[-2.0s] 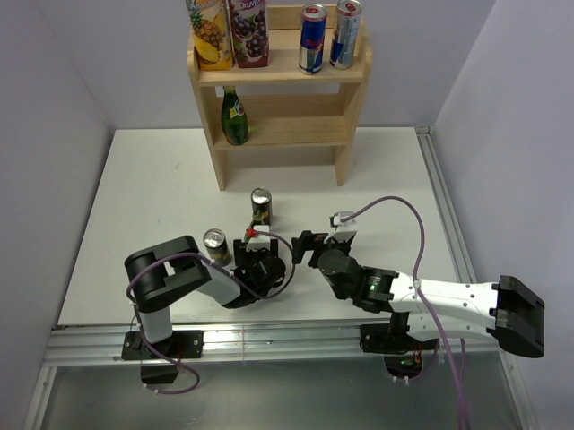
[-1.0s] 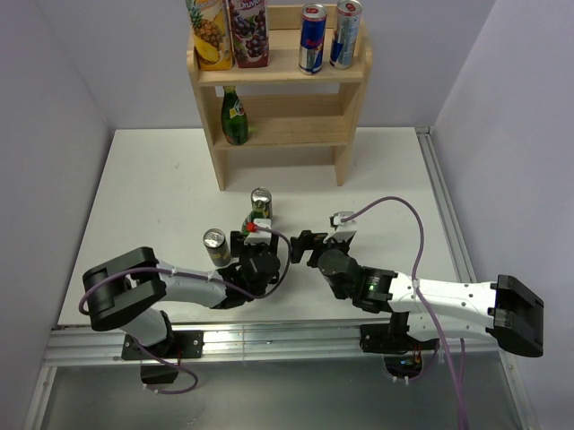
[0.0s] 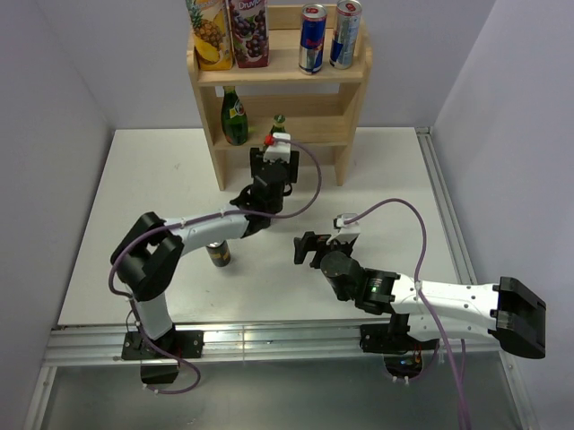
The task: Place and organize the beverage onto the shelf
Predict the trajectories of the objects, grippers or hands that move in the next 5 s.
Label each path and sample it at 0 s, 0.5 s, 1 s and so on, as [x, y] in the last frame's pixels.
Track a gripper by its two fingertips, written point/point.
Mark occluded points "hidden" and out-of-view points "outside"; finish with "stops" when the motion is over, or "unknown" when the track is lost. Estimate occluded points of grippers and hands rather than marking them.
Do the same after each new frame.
green glass bottle: [276, 145] [281, 122] [272, 117] [263, 112] [256, 109] stops
green glass bottle: [234, 116] [234, 116] [231, 116] [227, 116] stops
robot's left gripper: [264, 155]/[288, 157] [267, 135]/[291, 136] [258, 123]/[281, 123] [251, 122]/[274, 121] [245, 121]/[268, 120] [245, 122]/[269, 121] [242, 127]/[273, 125] [242, 136]/[273, 134] [244, 160]/[276, 160] [216, 183]/[251, 177] [208, 243]/[241, 236]
robot's right gripper: [296, 238]/[325, 237] [296, 238]/[325, 237] [296, 239]/[325, 238] [294, 241]/[324, 239] [294, 243]/[323, 240] [294, 242]/[324, 240] [295, 240]/[324, 239] [298, 240]/[327, 239] [298, 241]/[327, 241] [267, 244]/[296, 237] [250, 222]/[278, 216]

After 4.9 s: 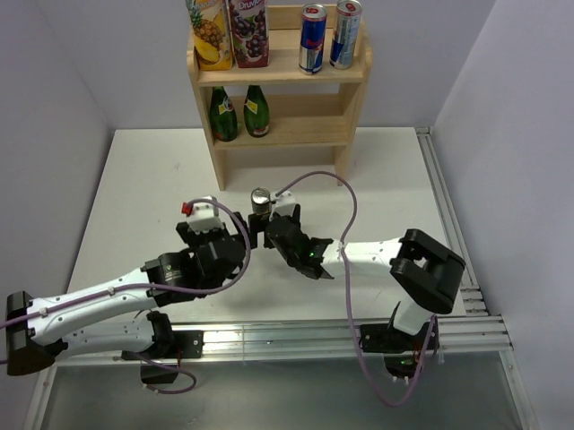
black and yellow can: [262, 208] [262, 208] [261, 207] [263, 204] [270, 207] [278, 211] [284, 213] [290, 213] [312, 167] [329, 128] [331, 117]
black and yellow can: hidden [217, 247] [217, 247] [217, 247] [217, 247] [217, 247] [219, 242] [228, 231] stops
robot's left gripper: [209, 229]/[243, 222] [208, 262]/[239, 252] [211, 266]/[243, 257] [220, 267]/[250, 260] [214, 272]/[244, 265] [212, 268]/[241, 259] [209, 255]/[238, 246] [223, 239]/[240, 234] stops
robot's right gripper: [250, 228]/[278, 221] [251, 217]/[279, 212] [249, 213]/[275, 208] [251, 209]/[269, 205] [255, 211]/[273, 208] [264, 216]/[282, 215] [266, 217]/[284, 216] [278, 220]/[297, 218] [292, 160]/[312, 161] [317, 138]/[338, 140] [320, 126]/[341, 129]

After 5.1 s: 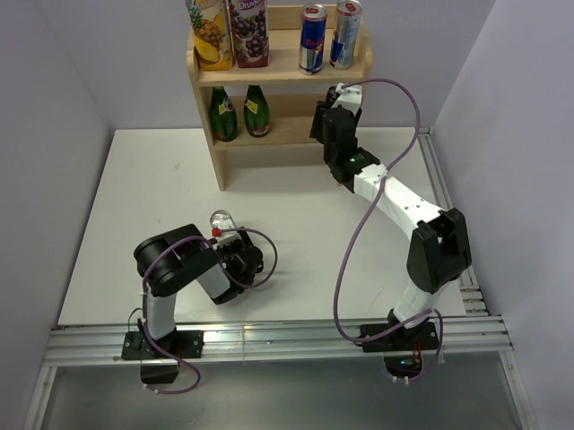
black and yellow can: [226, 229] [225, 229] [225, 229] [223, 230] [221, 231] [222, 231] [228, 220] [258, 184] [296, 130] [301, 120] [295, 113]
robot's left gripper: [224, 236]/[240, 230] [224, 236]/[240, 229] [224, 236]/[241, 229] [224, 236]/[240, 229] [223, 237]/[239, 231] [223, 240]/[240, 234] [224, 240]/[242, 235] [257, 193]/[278, 193] [287, 137]/[307, 140] [288, 129]/[307, 133] [282, 122]/[300, 125]
robot's right gripper: [320, 119]/[341, 123] [320, 114]/[340, 117] [318, 110]/[338, 113] [304, 118]/[334, 122] [303, 125]/[332, 128] [308, 137]/[338, 141] [313, 179]/[342, 183] [298, 236]/[326, 239] [297, 257]/[324, 260] [275, 260]/[300, 263] [272, 266]/[294, 269]

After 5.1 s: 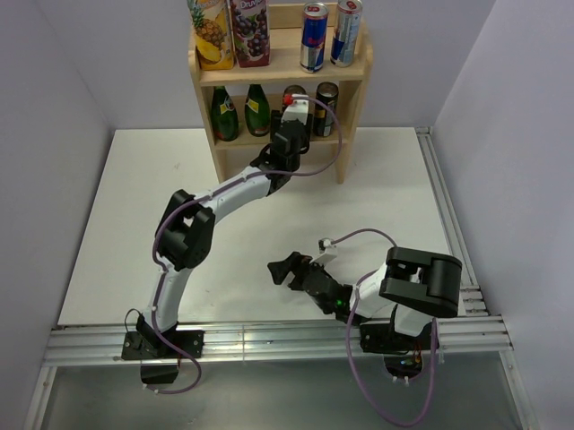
black and yellow can: [326, 109] [326, 109] [326, 109] [327, 109] [330, 109] [339, 108] stops
black and yellow can: [294, 112] [287, 108] [290, 107] [294, 107] [299, 106] [310, 105] stops
robot's left gripper: [281, 122]/[300, 124] [279, 119]/[298, 120] [284, 119]/[302, 120] [294, 118]/[312, 119] [299, 116]/[317, 118] [302, 116]/[323, 119] [297, 116]/[326, 121] [297, 121]/[325, 126] [287, 152]/[318, 157] [248, 211]/[283, 213] [210, 235]/[244, 232]
robot's right gripper: [271, 266]/[292, 269] [266, 267]/[288, 270] [266, 267]/[288, 270] [266, 267]/[287, 271] [266, 267]/[288, 271] [266, 268]/[288, 272] [266, 268]/[288, 272] [266, 269]/[287, 273] [262, 277]/[285, 279] [271, 284]/[301, 280] [301, 240]/[336, 239]

